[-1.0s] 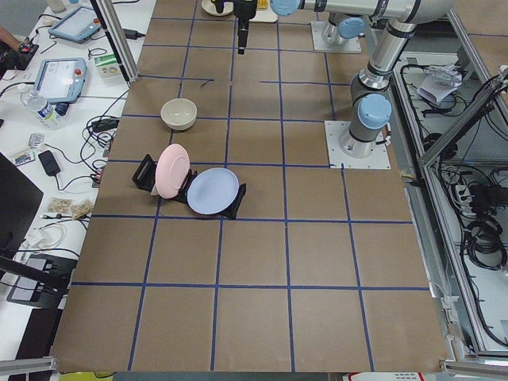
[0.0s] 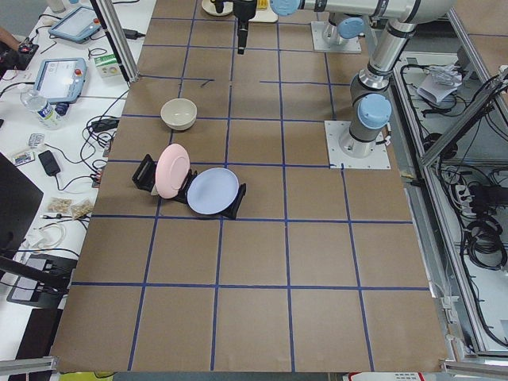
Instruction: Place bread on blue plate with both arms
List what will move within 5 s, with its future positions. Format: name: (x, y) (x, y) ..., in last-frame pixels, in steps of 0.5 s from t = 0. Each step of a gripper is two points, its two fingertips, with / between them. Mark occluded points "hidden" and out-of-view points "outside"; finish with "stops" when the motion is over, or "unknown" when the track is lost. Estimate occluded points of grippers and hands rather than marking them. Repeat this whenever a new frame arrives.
blue plate: (213, 190) (213, 190) (213, 190) (213, 190) (213, 190) (213, 190) (213, 190) (219, 180) (227, 166) (231, 134) (231, 99)
left gripper: (241, 54)/(241, 50) (240, 98)/(242, 93) (239, 142)/(243, 137) (238, 175)/(242, 169) (235, 197)/(239, 190) (233, 219)/(237, 211) (232, 218)/(234, 214) (238, 208)/(240, 205) (245, 195)/(248, 192) (245, 160)/(247, 157) (242, 121)/(243, 118)

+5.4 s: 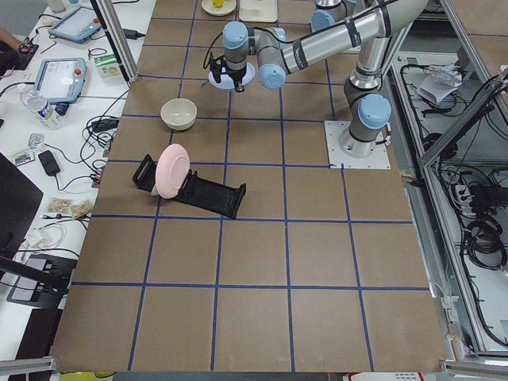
yellow ridged bread: hidden hidden (238, 7) (239, 23) (241, 38) (240, 55) (238, 73) stops
left gripper: (240, 92)/(240, 90) (241, 91)/(241, 88) (242, 91)/(242, 87) (242, 86)/(243, 81) (246, 70)/(246, 65) (247, 60)/(247, 56) (247, 51)/(247, 47) (247, 51)/(247, 47) (247, 52)/(247, 47) (243, 50)/(243, 46) (239, 49)/(239, 45)
right gripper: outside outside (240, 12)/(240, 6) (242, 27)/(242, 21) (244, 42)/(244, 36) (243, 59)/(243, 53) (241, 77)/(241, 71) (235, 66)/(236, 60) (230, 55)/(230, 48) (234, 48)/(234, 42) (238, 43)/(238, 37)

